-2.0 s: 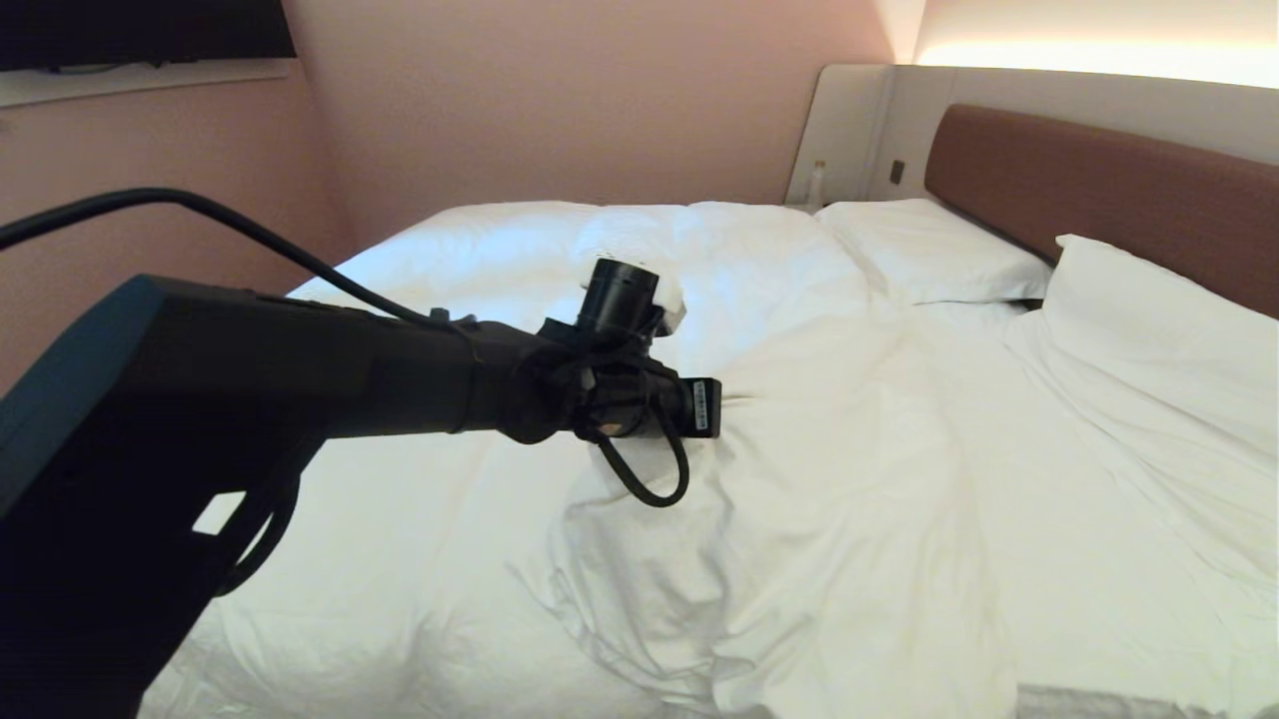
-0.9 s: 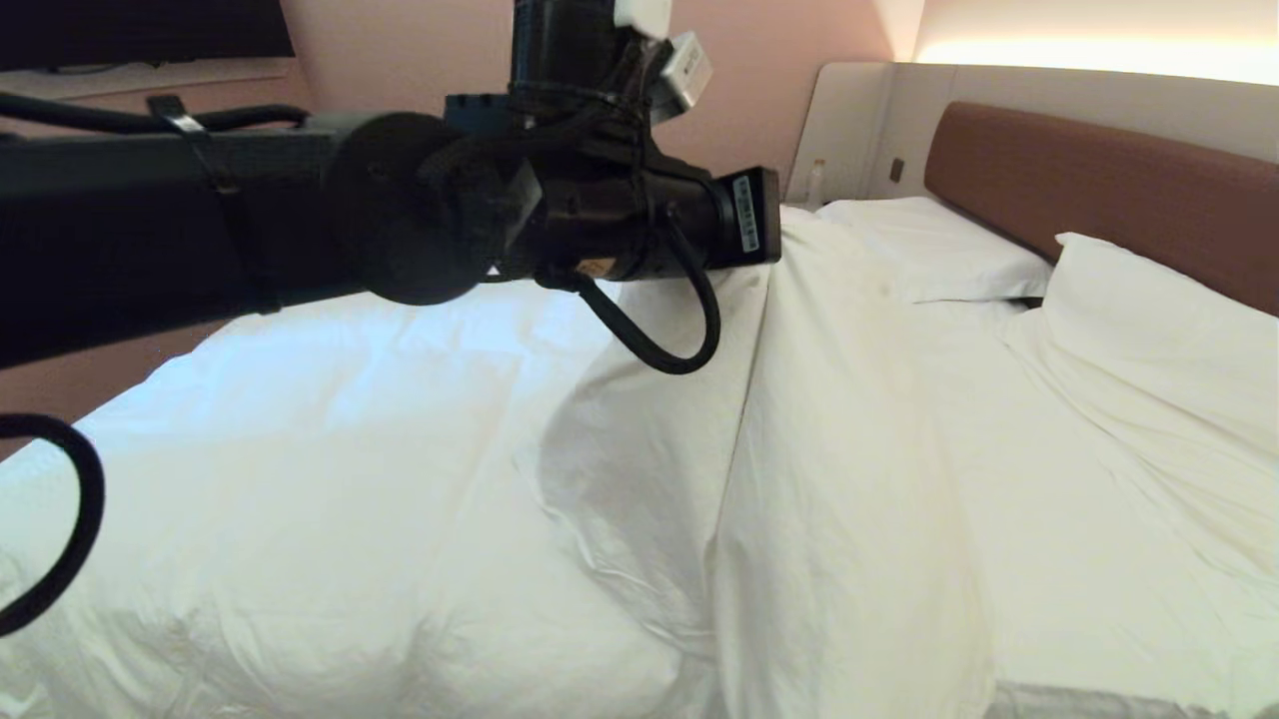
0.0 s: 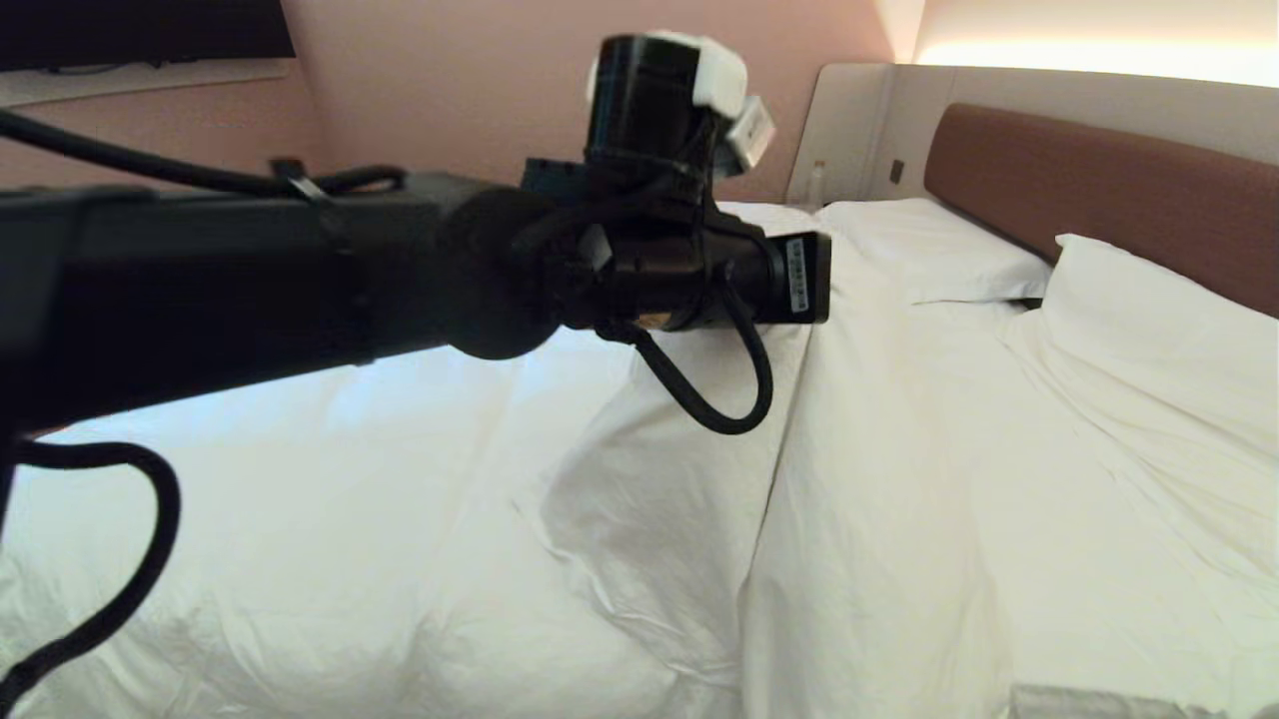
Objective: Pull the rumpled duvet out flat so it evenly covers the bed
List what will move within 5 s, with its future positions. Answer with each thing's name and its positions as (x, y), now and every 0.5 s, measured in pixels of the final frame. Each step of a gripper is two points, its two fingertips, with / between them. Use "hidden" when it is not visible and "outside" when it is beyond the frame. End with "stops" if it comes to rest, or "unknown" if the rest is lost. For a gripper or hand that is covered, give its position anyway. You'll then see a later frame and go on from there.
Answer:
robot's left gripper: (819, 277)/(823, 277) (785, 370)/(788, 369) (776, 386)/(779, 385) (778, 390)/(781, 390) (777, 395)/(780, 395) (770, 419)/(773, 418) (741, 435)/(785, 434) (663, 493)/(739, 498) (569, 476)/(647, 451) (546, 527)/(599, 493) (554, 538)/(556, 537)

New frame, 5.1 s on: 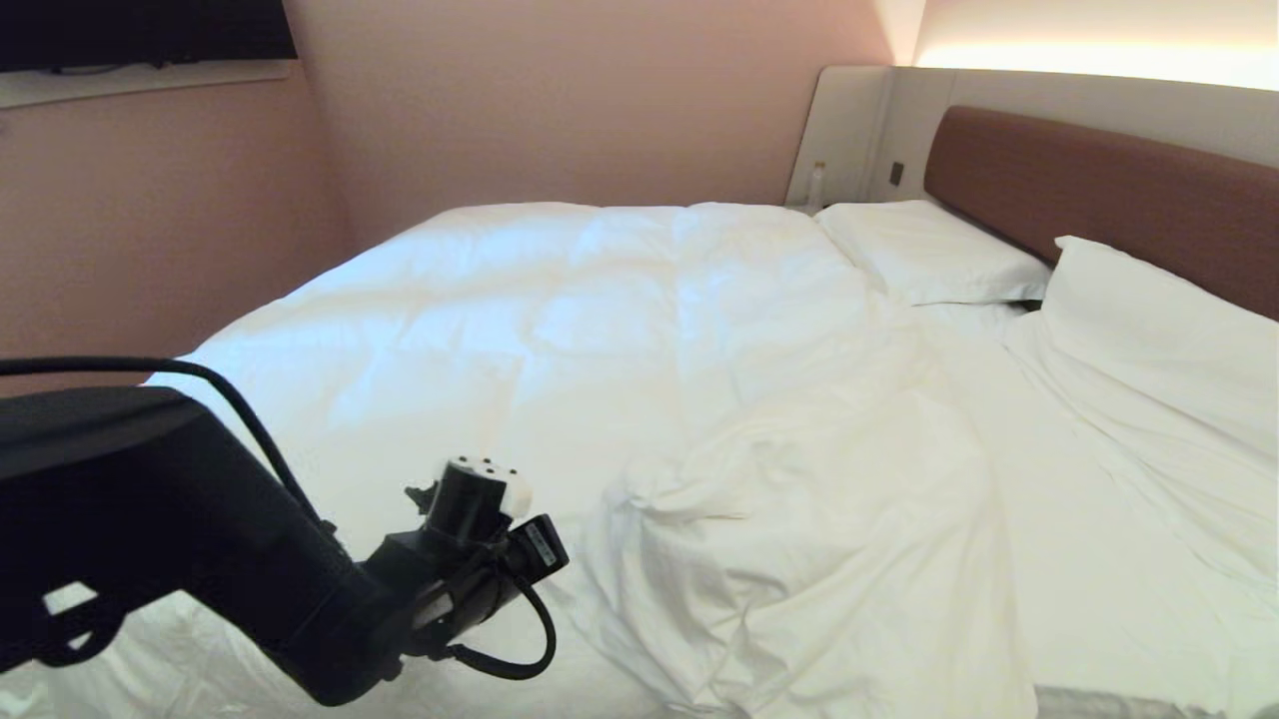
robot's left gripper: (548, 544)/(550, 543) (542, 561)/(545, 560) (542, 569)/(544, 568) (544, 561)/(546, 559) (548, 542)/(550, 541) (549, 537)/(551, 536) (549, 535)/(551, 534) (550, 535)/(552, 534) (559, 513)/(561, 512) (529, 532)/(561, 508) (521, 548)/(572, 508)

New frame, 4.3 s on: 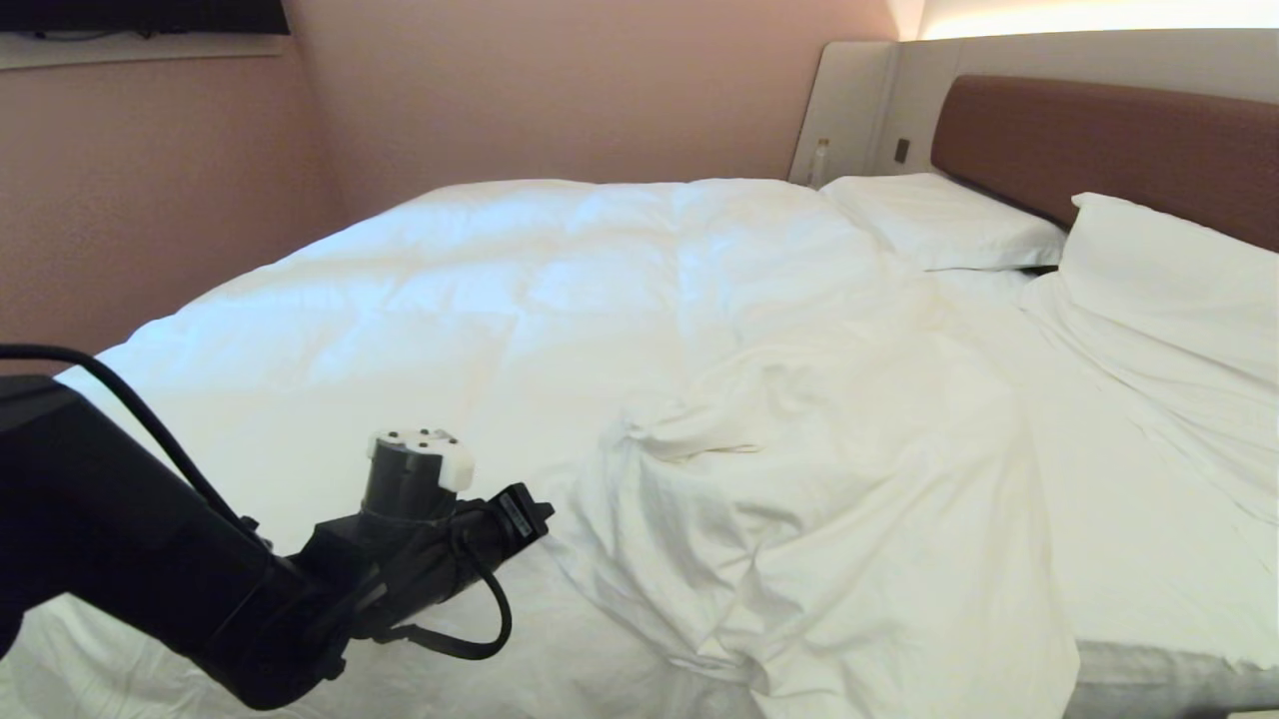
robot's left gripper: (537, 519)/(556, 506) (521, 549)/(568, 512) (534, 542)/(592, 500) (587, 533)/(648, 488) (619, 528)/(676, 476) (628, 525)/(684, 472) (664, 503)/(677, 489) (692, 503)/(694, 501) (782, 578)/(785, 577) outside outside

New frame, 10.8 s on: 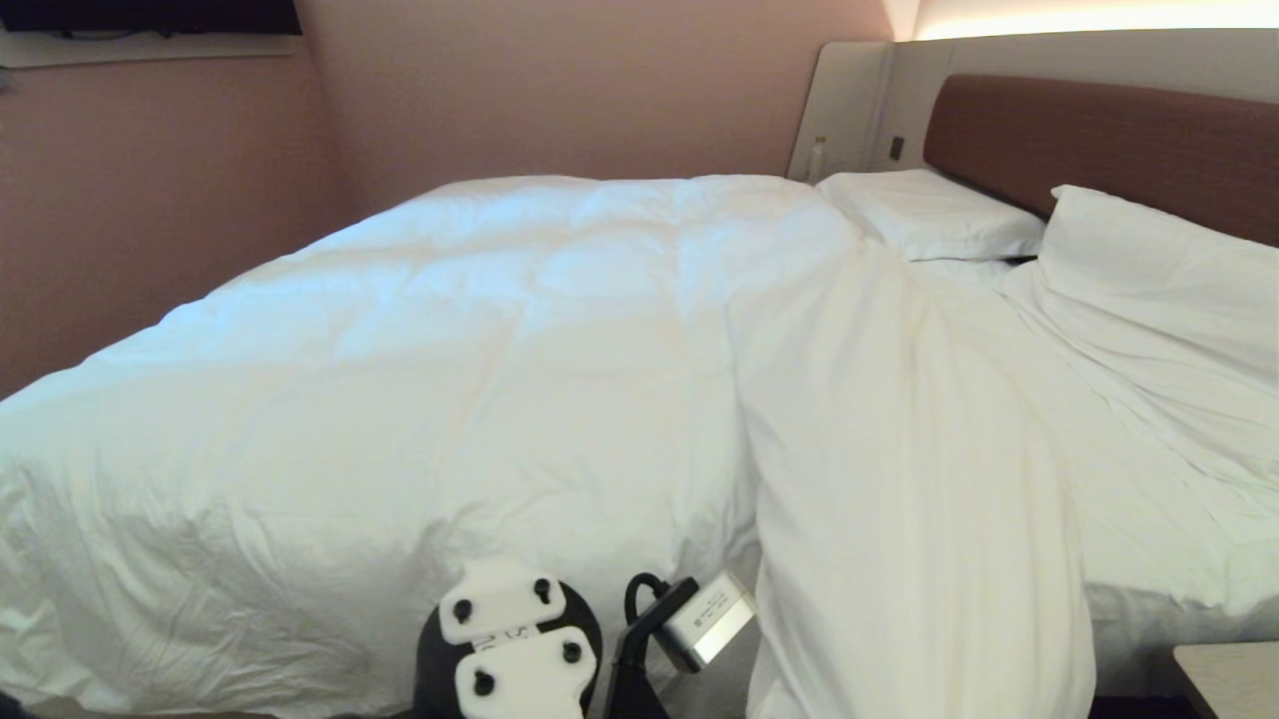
robot's left gripper: outside outside outside outside outside outside (514, 579)/(574, 573) (483, 509)/(486, 508) (328, 440)/(331, 439) (85, 461)/(90, 459) outside

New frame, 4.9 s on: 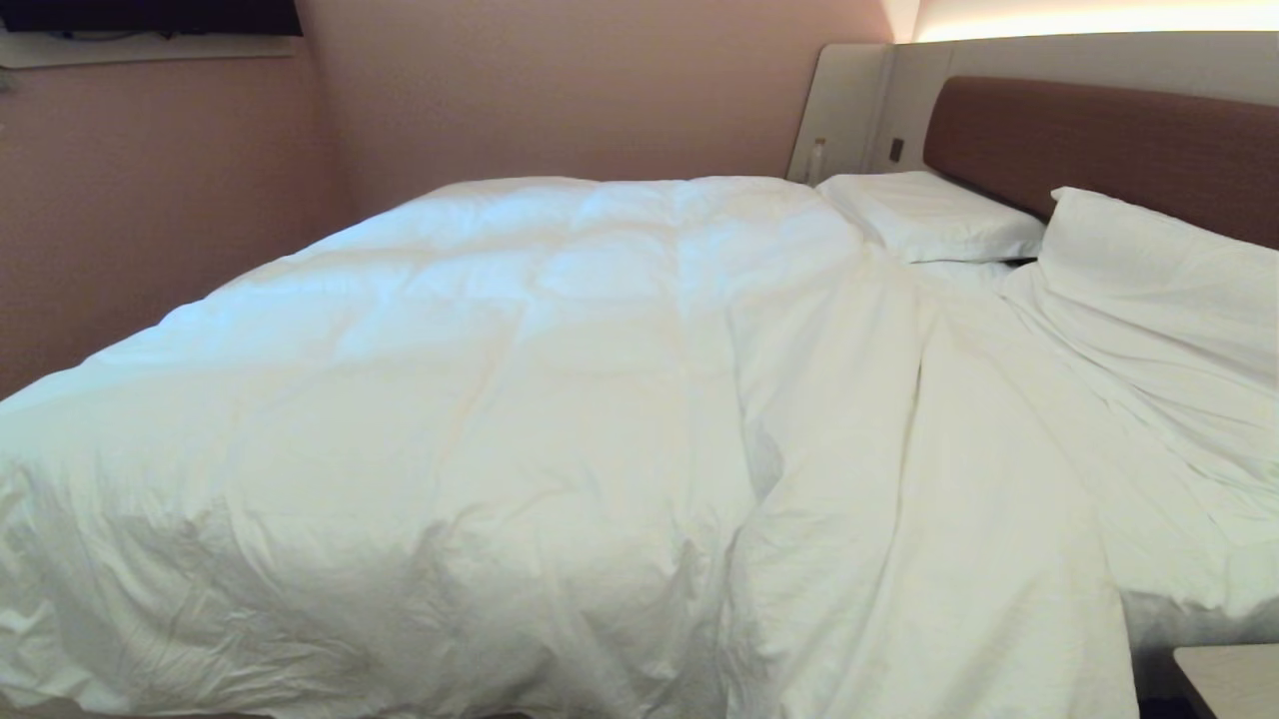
robot's right gripper: outside outside outside outside outside outside (1230, 621)/(1231, 621) (1051, 679)/(1052, 679) (999, 653)/(999, 653) (954, 656)/(954, 656) (964, 685)/(964, 685)

